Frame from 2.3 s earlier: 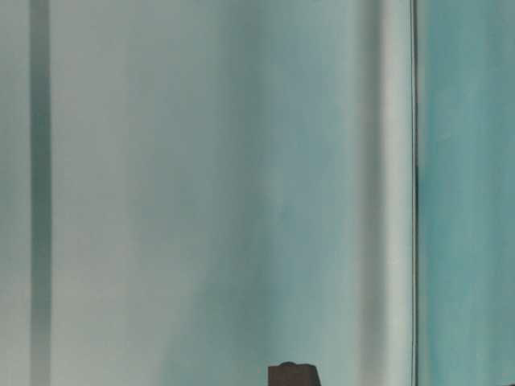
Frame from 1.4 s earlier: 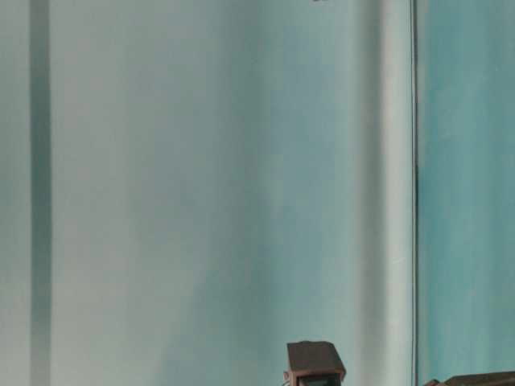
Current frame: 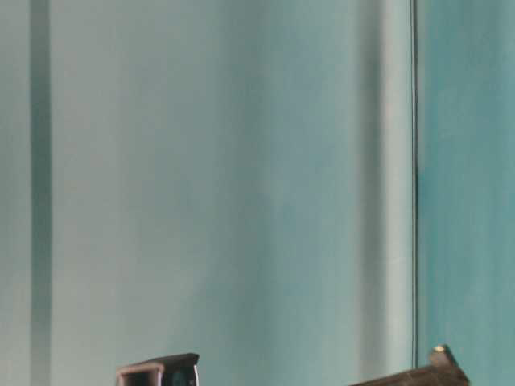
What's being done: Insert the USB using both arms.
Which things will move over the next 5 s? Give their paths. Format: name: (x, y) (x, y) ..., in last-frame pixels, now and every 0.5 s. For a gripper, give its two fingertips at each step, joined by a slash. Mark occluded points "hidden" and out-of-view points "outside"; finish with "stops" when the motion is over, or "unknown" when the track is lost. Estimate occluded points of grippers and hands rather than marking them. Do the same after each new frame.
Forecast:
black USB socket: hidden hidden (340, 367) (331, 275) (331, 201) (339, 140) (361, 115) (369, 107) (370, 104) (375, 102) (377, 103)
USB plug with metal tip: hidden hidden (385, 1) (355, 2) (358, 2) (344, 6) (355, 33) (359, 51) (361, 55) (367, 58) (368, 64)
left gripper: (460, 372)/(443, 349) (392, 366)/(410, 354) (324, 360)/(377, 359) (303, 264)/(359, 262) (303, 190)/(359, 186) (310, 129)/(367, 123) (333, 105)/(389, 100) (341, 97)/(396, 92) (342, 92)/(397, 88) (348, 89)/(402, 85) (349, 88)/(404, 84)
right gripper: outside outside outside outside outside outside (340, 41)/(372, 24) (343, 61)/(379, 41) (344, 66)/(380, 46) (350, 70)/(385, 51) (350, 76)/(387, 59)

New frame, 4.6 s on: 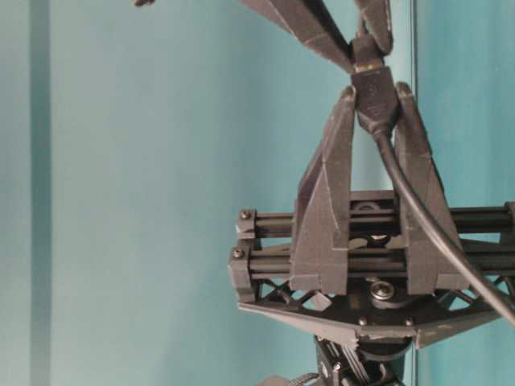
black USB socket: (376, 101) (377, 103) (378, 105) (379, 105) (379, 102) (375, 102) (371, 113) (426, 129) (499, 143) hidden hidden
USB plug with metal tip: (368, 59) (368, 65) (368, 71) (368, 72) (368, 68) (368, 66) (364, 73) (413, 95) (480, 118) hidden hidden
left gripper: (349, 88)/(403, 84) (349, 88)/(404, 84) (349, 88)/(404, 84) (349, 81)/(403, 76) (348, 69)/(400, 64) (347, 69)/(396, 65) (343, 82)/(392, 77) (407, 109)/(443, 108) (492, 137)/(510, 142) outside outside
right gripper: (351, 71)/(386, 52) (350, 77)/(387, 60) (350, 83)/(388, 68) (348, 82)/(389, 70) (345, 76)/(390, 67) (345, 72)/(387, 64) (315, 45)/(382, 27) outside outside outside outside

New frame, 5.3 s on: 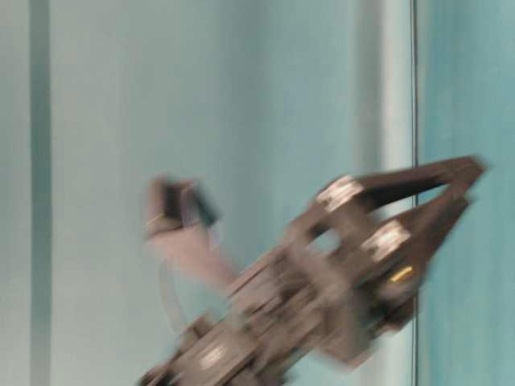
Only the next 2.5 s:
left gripper: (480, 163)/(470, 193) (350, 283)/(356, 297) outside outside outside outside

